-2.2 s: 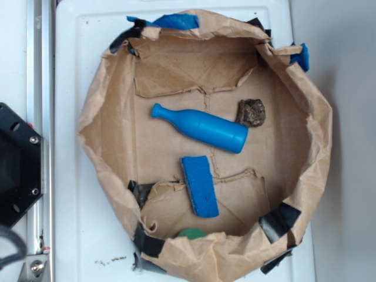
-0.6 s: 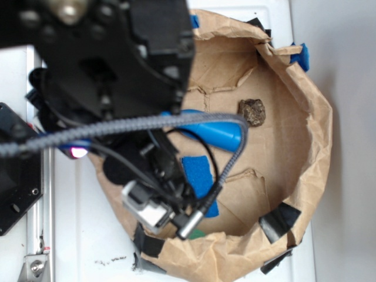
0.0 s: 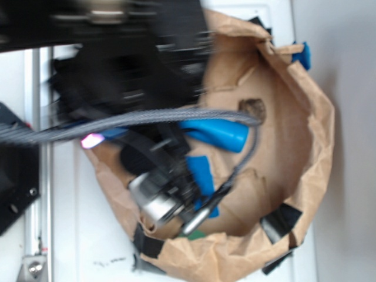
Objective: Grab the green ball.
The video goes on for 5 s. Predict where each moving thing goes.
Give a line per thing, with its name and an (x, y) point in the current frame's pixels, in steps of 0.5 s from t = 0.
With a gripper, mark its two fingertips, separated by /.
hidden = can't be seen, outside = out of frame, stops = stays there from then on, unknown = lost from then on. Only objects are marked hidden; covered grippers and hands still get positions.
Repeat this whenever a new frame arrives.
robot's right gripper: (101, 143)/(157, 202) (170, 93)/(199, 157) (176, 104)/(193, 172) (184, 107)/(198, 168) (192, 109)/(197, 171) (220, 124)/(187, 176) (232, 138)/(172, 162) (222, 150)/(166, 161) (207, 197)/(149, 198) (204, 204)/(145, 208) (210, 201)/(151, 206)

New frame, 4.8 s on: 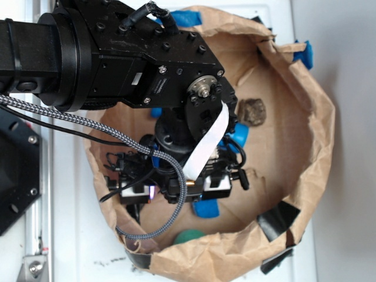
green ball: (191, 243) (191, 243) (191, 243) (191, 243) (189, 243) (189, 244) (192, 247) (187, 248) (182, 241) (187, 216) (190, 207)
blue sponge: (199, 186) (199, 186) (199, 186) (199, 186) hidden hidden (204, 184) (201, 183) hidden (184, 145) (185, 141)
robot's right gripper: (205, 204)/(146, 208) (215, 201)/(157, 205) (228, 208)/(170, 211) (235, 219)/(179, 221) (215, 240)/(160, 237) (218, 254)/(165, 249) (216, 268)/(174, 260) (202, 268)/(169, 262) (192, 254)/(168, 251) (194, 213)/(178, 214) (195, 196)/(180, 199)

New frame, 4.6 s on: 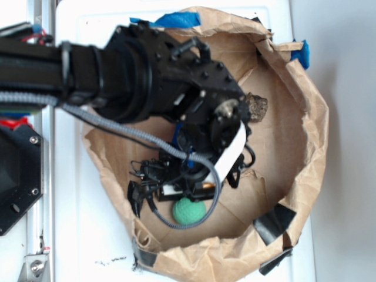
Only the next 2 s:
green ball: (189, 210) (190, 206) (192, 203) hidden (186, 113)
blue sponge: (184, 145) (185, 140) (171, 137) (137, 136) (143, 137)
robot's right gripper: (194, 205)/(179, 207) (196, 196)/(181, 199) (189, 187)/(175, 192) (156, 152)/(149, 167) (166, 117)/(166, 136)

